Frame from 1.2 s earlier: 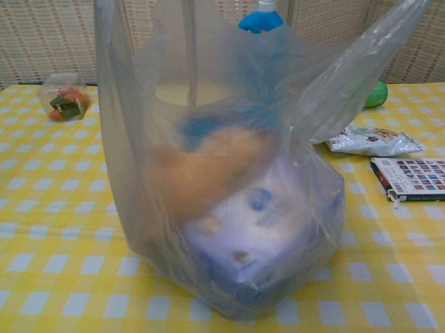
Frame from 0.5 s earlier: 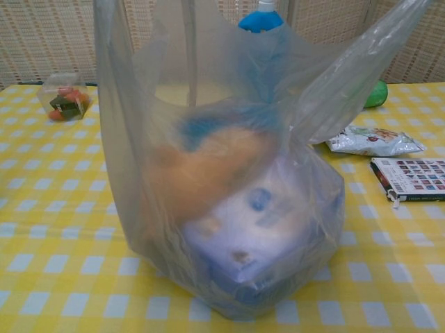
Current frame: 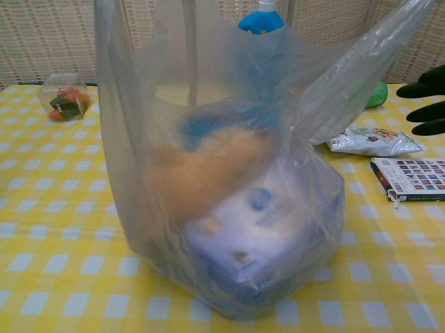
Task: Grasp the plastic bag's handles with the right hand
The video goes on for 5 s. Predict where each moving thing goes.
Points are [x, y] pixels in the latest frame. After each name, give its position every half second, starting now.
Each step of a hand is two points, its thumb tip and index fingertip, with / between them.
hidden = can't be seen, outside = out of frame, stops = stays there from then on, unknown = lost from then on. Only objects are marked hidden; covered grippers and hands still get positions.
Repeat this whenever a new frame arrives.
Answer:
translucent plastic bag with groceries: [226, 166] [226, 166] [226, 166] [223, 166] [221, 167] [219, 168] [218, 169] [216, 169] [214, 168] [209, 166] [208, 165]
black five-fingered robot hand: [444, 191]/[419, 78] [444, 169]/[389, 51] [444, 148]/[352, 24] [437, 137]/[297, 11] [389, 123]/[252, 4] [337, 124]/[207, 0] [285, 143]/[162, 6] [234, 146]/[134, 10] [186, 126]/[113, 0] [154, 109]/[94, 0] [115, 73]/[81, 0]

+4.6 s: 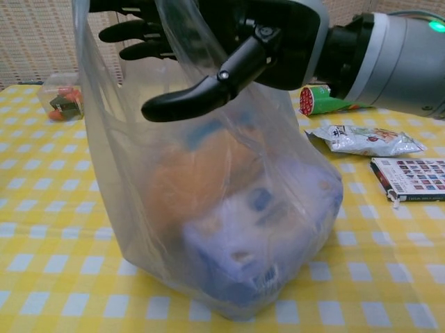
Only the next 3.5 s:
translucent plastic bag with groceries: [208, 166] [209, 165] [210, 165] [211, 165] [212, 165] [222, 164] [225, 163] [223, 149]
black five-fingered robot hand: [143, 111]/[85, 0] [108, 63]/[81, 0] [85, 6]/[71, 0] [79, 1]/[63, 0] [74, 0]/[58, 0] [98, 0]/[79, 0] [122, 0]/[103, 0] [134, 0]/[116, 0]

